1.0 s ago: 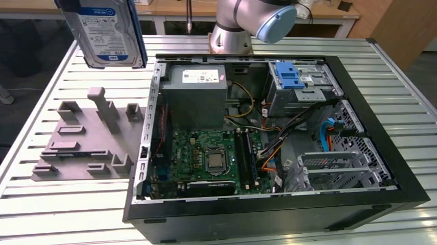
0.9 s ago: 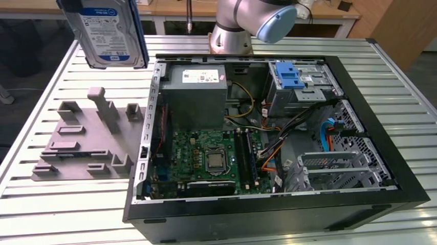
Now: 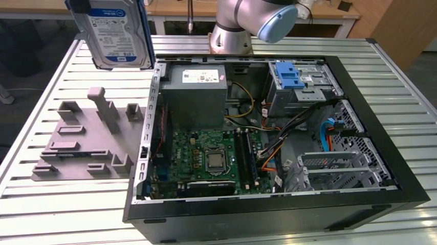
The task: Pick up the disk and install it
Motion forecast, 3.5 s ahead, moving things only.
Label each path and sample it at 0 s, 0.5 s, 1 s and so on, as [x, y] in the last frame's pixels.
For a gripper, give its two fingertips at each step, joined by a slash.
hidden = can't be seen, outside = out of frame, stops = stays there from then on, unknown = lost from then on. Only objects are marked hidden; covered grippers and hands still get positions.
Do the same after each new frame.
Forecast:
hard disk in blue caddy: [114, 32] [118, 32] [122, 33] [126, 34] [130, 34] [134, 35] [138, 35] [142, 35]
gripper: [92, 5]/[86, 13] [96, 5]/[91, 13] [101, 6]/[96, 14] [105, 6]/[100, 14] [109, 7]/[105, 15] [114, 7]/[110, 15] [118, 8]/[114, 16] [123, 8]/[119, 17]

